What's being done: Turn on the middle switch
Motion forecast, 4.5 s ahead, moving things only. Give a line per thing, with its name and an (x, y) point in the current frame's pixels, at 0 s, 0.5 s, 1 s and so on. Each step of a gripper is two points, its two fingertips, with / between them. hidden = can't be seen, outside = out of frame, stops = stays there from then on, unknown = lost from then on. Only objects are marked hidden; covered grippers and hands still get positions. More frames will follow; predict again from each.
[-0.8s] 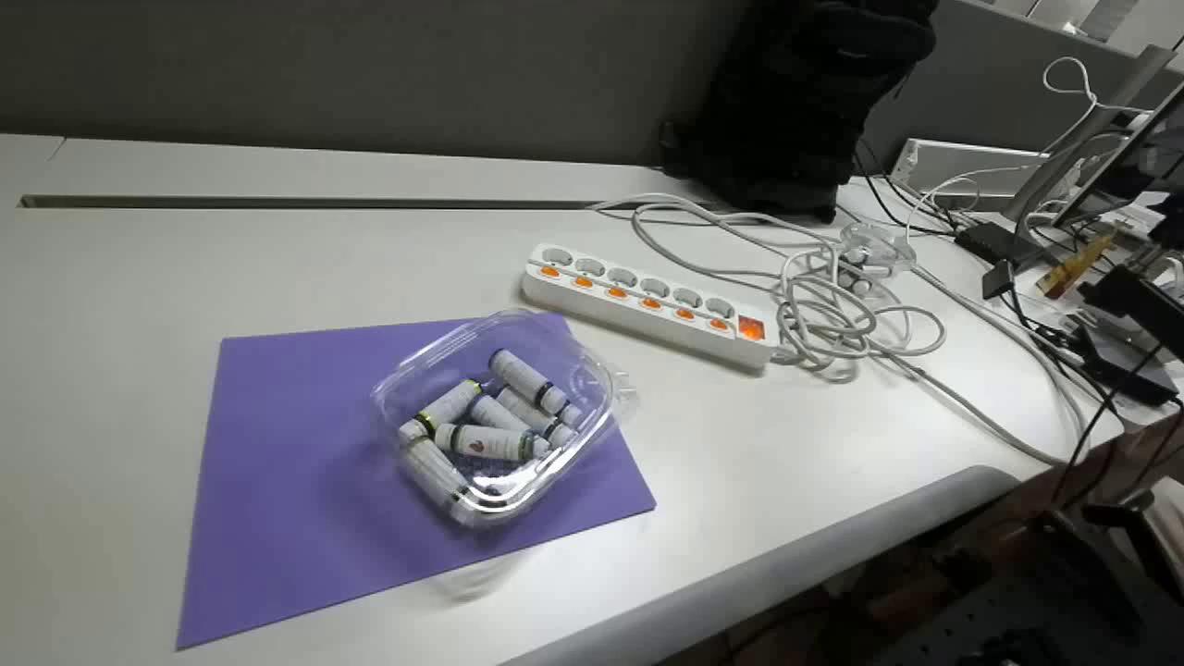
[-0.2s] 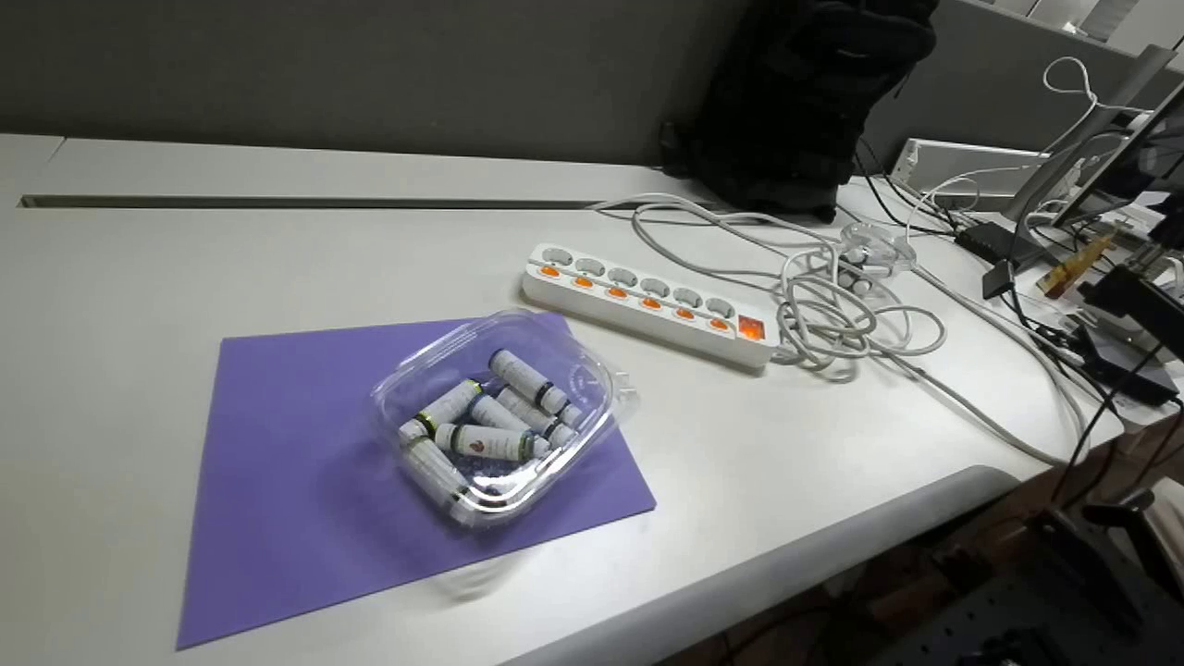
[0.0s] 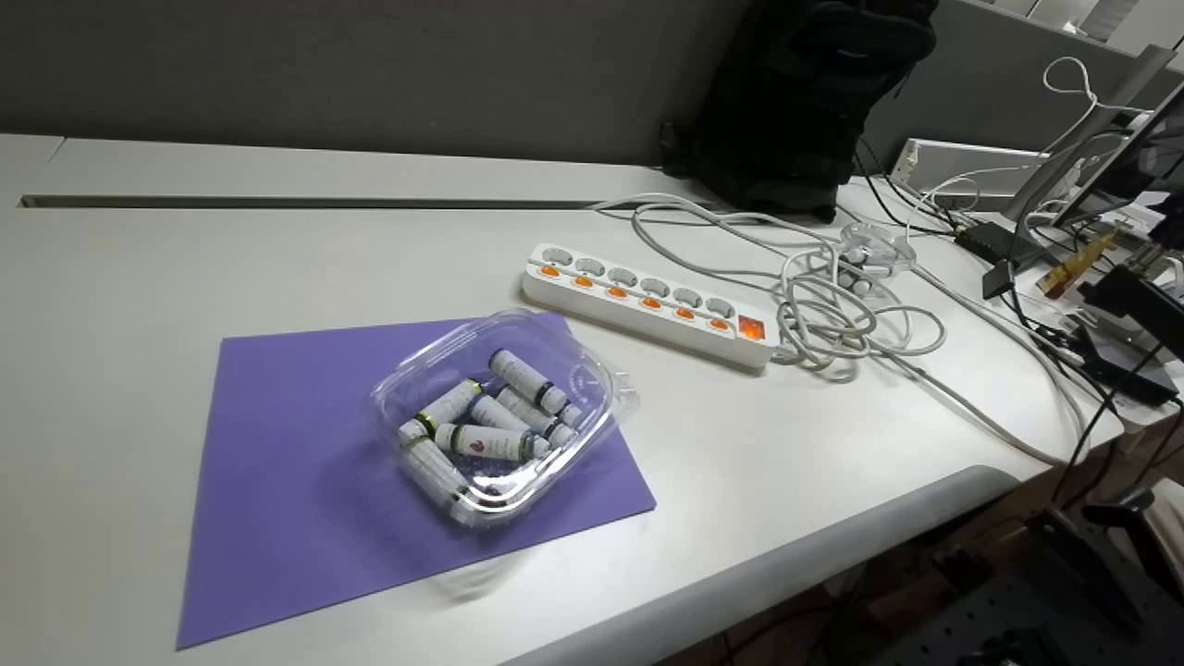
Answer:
white power strip with orange switches: (649, 305) (649, 305) (649, 305) (649, 305) (649, 305) (649, 305) (649, 304) (648, 303) (653, 304) (672, 312)
black robot gripper: outside outside (729, 159)/(808, 144) (714, 295)/(752, 288) (682, 321)/(691, 323) (664, 303)/(673, 305) (656, 302)/(664, 304) (648, 301)/(656, 303) (646, 302)/(653, 304) (661, 310)/(669, 312)

